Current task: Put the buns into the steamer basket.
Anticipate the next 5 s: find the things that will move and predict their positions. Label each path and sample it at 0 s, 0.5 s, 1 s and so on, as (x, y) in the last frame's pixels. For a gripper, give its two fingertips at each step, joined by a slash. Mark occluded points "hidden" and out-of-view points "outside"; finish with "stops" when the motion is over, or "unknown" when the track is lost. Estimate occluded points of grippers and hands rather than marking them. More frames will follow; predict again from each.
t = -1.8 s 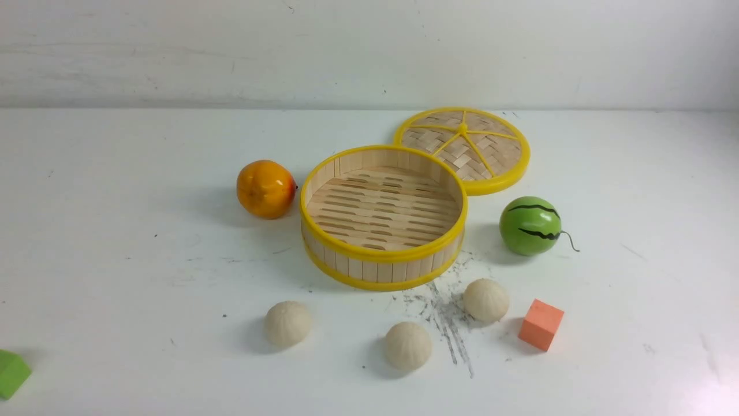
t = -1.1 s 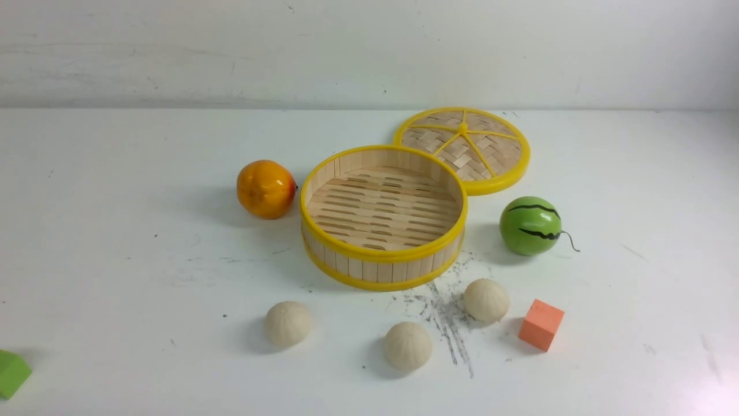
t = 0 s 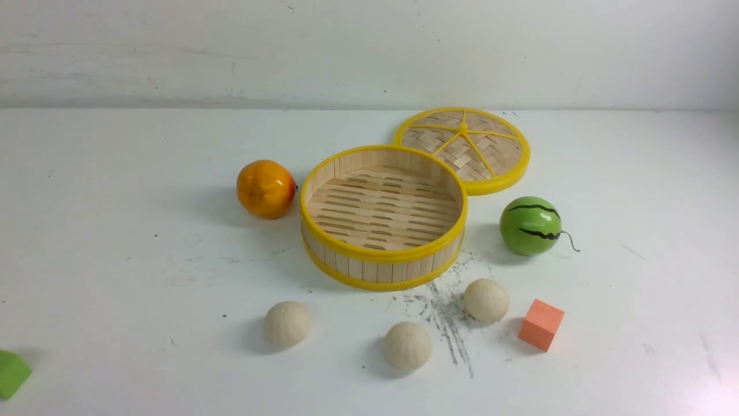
white bun: (288, 324) (288, 324) (288, 324) (299, 278) (318, 203) (331, 166) (337, 184) (343, 203) (345, 210) stops
robot's left gripper: outside outside (169, 252)/(183, 257) (249, 297)/(297, 312) (296, 280)/(298, 280) (343, 168)/(345, 169) (333, 199)/(377, 207) (285, 57)/(329, 60) (172, 73)/(172, 73) (25, 269)/(25, 269) outside

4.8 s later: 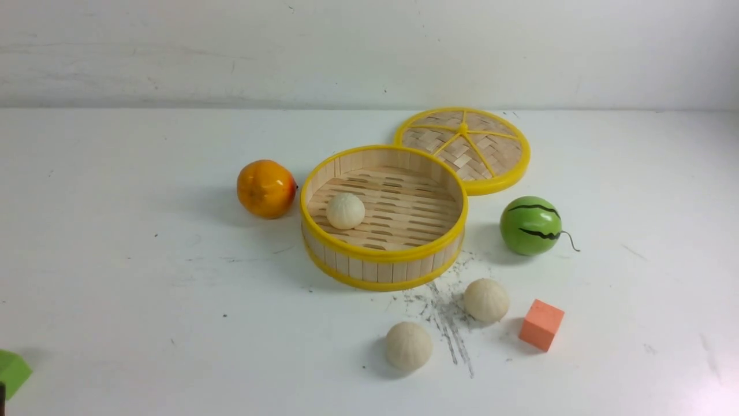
white bun: (408, 346) (408, 346) (408, 346) (408, 346) (408, 346) (403, 313) (393, 232) (387, 180) (395, 228) stops
robot's left gripper: outside (52, 409)/(52, 409) (64, 414)/(64, 414) (64, 414)/(64, 414) outside outside outside outside outside stops
robot's right gripper: outside outside outside (642, 295)/(643, 294) (461, 325)/(470, 311) (384, 343)/(416, 310) (398, 303)/(401, 300) (389, 172)/(392, 170) (382, 225)/(421, 206) (441, 178)/(487, 158) (461, 288)/(502, 271)

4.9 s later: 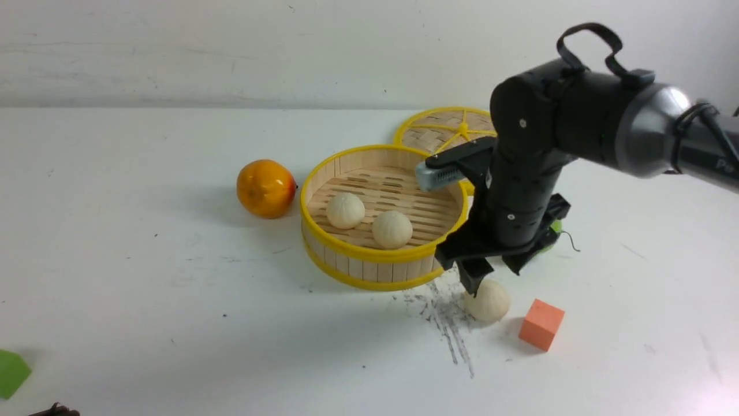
white bun: (486, 300) (464, 267) (442, 233) (420, 206) (415, 208) stops
robot's right gripper: (466, 284)/(507, 267) (477, 293)/(487, 288) (429, 159)/(434, 157) (406, 197)/(446, 182) (438, 134)/(446, 131) (525, 103)/(525, 103) outside outside outside outside outside

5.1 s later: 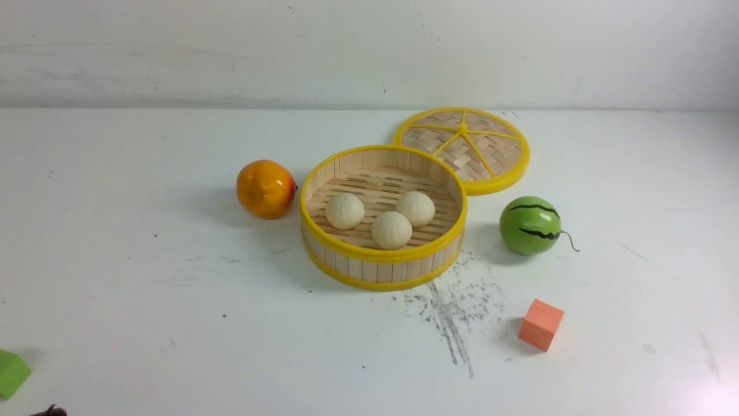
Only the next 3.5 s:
robot's left gripper: outside (47, 396)/(51, 398) outside outside stops

